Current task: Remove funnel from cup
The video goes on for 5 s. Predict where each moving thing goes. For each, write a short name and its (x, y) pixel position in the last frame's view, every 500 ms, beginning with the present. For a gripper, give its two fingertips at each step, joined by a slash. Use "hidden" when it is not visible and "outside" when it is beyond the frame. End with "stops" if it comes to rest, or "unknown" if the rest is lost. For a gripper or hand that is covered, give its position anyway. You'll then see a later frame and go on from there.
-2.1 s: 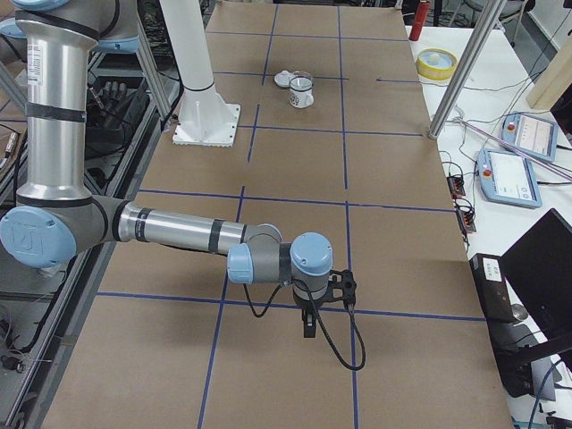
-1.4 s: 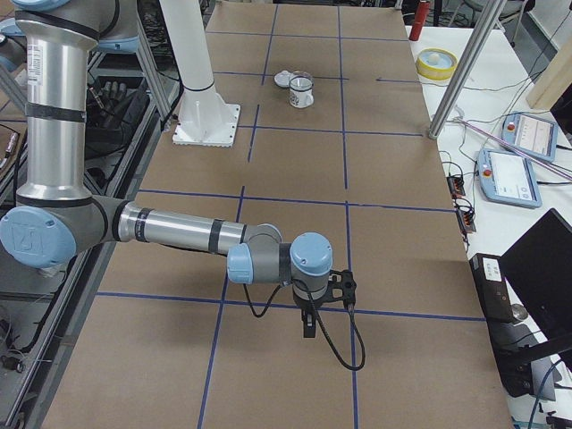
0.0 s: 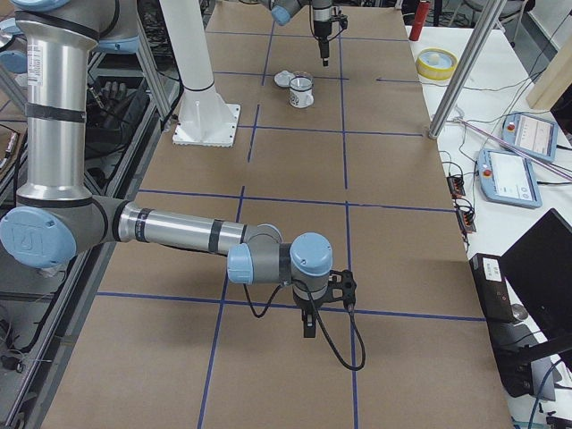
clear funnel: (301, 83) (301, 84) (301, 85) (301, 81) (302, 72) (310, 63) (334, 57) (353, 62) (370, 72) (374, 77) (373, 80)
robot's left gripper: (322, 63)/(325, 71) (310, 78)/(312, 88) (305, 88)/(307, 96) (305, 91)/(305, 95) (304, 90)/(304, 91) (310, 63)/(310, 63) (347, 54)/(347, 53) (378, 59)/(379, 59) (380, 72)/(381, 72) (375, 79)/(378, 77) (369, 70)/(380, 65)

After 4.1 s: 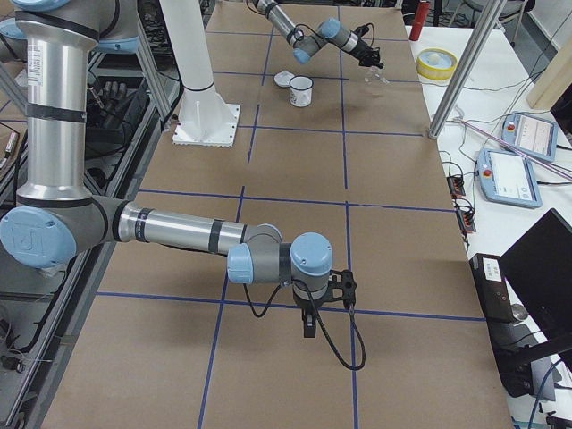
robot's left gripper: (378, 75)/(379, 75) (374, 79)/(379, 76) (362, 66)/(373, 61) (329, 46)/(335, 50) (299, 50)/(300, 58) (282, 66)/(281, 75) (281, 73)/(280, 82) (282, 76)/(281, 82) (283, 77)/(283, 83) stops

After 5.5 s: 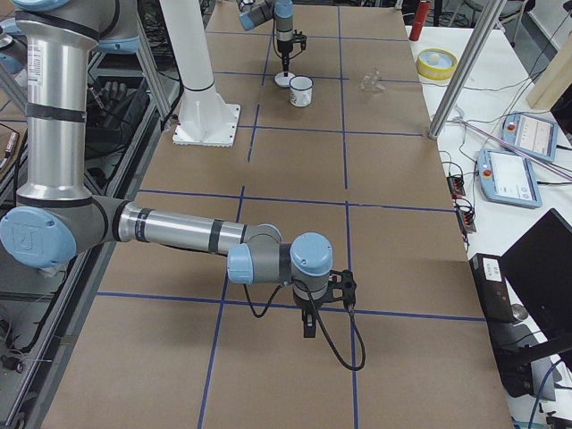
white lid with knob: (286, 79) (298, 64) (308, 51) (307, 63) (306, 76) (305, 78) (303, 79) stops
robot's left gripper: (286, 77)/(286, 81) (297, 62)/(298, 66) (309, 48)/(310, 52) (311, 63)/(312, 67) (305, 75)/(307, 79) (304, 76)/(306, 80) (301, 78)/(302, 82) (299, 78)/(301, 82) (299, 79)/(300, 83) (300, 70)/(303, 79) (318, 43)/(317, 52)

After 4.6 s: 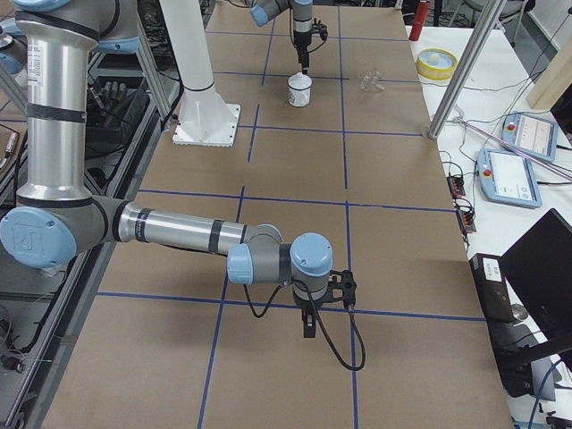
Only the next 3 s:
robot's left gripper: (301, 68)/(304, 77) (320, 40)/(318, 49) (325, 11)/(321, 18) outside/(310, 2) outside stops

